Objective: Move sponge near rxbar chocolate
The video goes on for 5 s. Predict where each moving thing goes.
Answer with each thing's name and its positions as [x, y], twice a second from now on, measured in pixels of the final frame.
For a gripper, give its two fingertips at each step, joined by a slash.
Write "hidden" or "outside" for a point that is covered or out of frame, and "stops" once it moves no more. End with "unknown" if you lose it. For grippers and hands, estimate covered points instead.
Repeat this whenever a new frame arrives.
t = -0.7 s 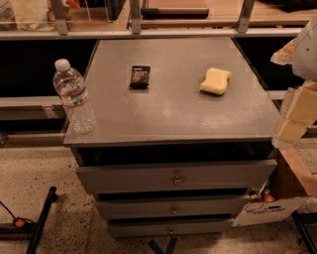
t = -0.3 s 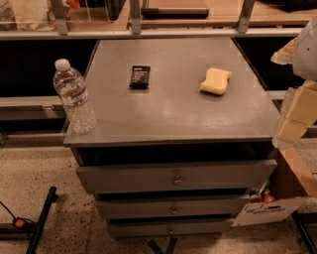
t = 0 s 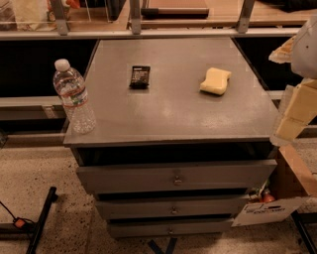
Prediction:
yellow sponge: [215, 81] [215, 81] [215, 81] [215, 81] [215, 81] [215, 81] [215, 81] [213, 81] [208, 73] [199, 65] [187, 64]
robot gripper with yellow fingers: [278, 142]/[282, 109] [246, 117]/[252, 90] [227, 100]/[233, 78] [216, 92]/[222, 74] [210, 91]/[215, 75] [206, 91]/[212, 76] [203, 91]/[210, 77] [202, 90]/[207, 80] [197, 82]/[202, 72] [189, 74]/[193, 65] [178, 73]/[182, 64]

